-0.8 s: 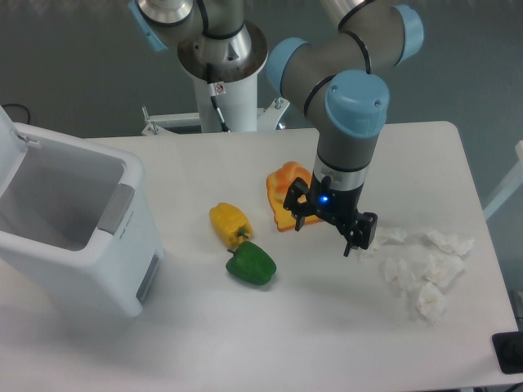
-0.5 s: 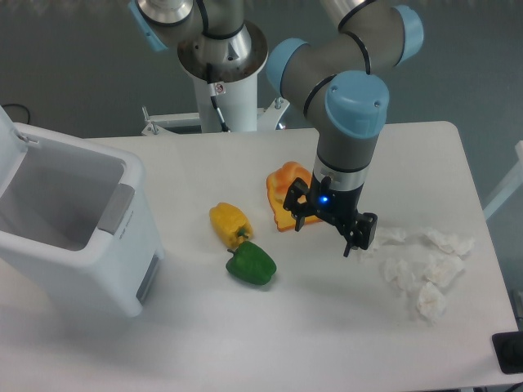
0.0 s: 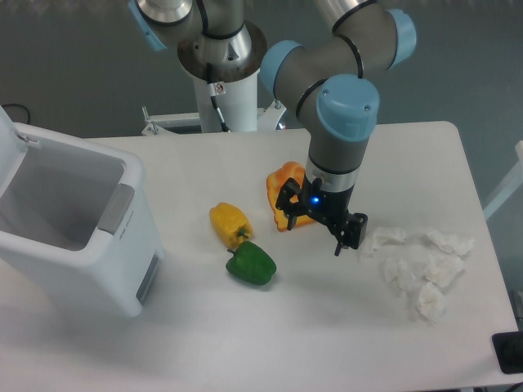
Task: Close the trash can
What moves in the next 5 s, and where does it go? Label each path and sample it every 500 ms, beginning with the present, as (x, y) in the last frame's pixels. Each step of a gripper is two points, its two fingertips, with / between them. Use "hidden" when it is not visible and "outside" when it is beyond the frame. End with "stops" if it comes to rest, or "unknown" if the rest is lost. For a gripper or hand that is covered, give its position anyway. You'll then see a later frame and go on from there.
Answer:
gripper: (335, 250)/(292, 227) (327, 229)/(280, 208) (266, 189)/(217, 168) (185, 161)/(137, 138) (127, 155)/(80, 129) (94, 151)/(47, 121) (84, 157)/(33, 126) (83, 156)/(31, 125) (55, 137)/(6, 104) (52, 127)/(4, 94) (41, 113)/outside

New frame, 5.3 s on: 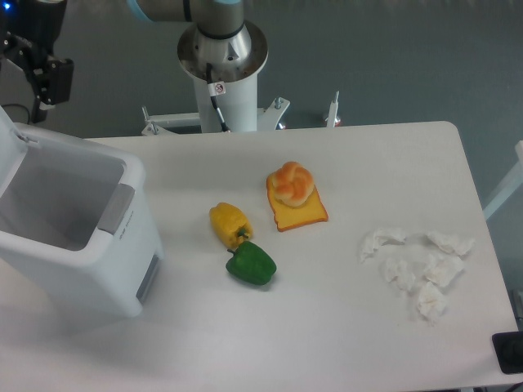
white trash can lid: (5, 151) (5, 151) (5, 151) (13, 155) (21, 161) (33, 173) (42, 184) (46, 187) (50, 190) stops
gripper: (35, 120)/outside (26, 120)/outside (30, 120)/outside (66, 129)/(10, 100) (108, 140)/(48, 115) (121, 172)/(61, 147) (143, 207)/(83, 185) (152, 223)/(94, 202) (154, 226)/(96, 206) (157, 226)/(99, 205) (271, 216)/(207, 203)

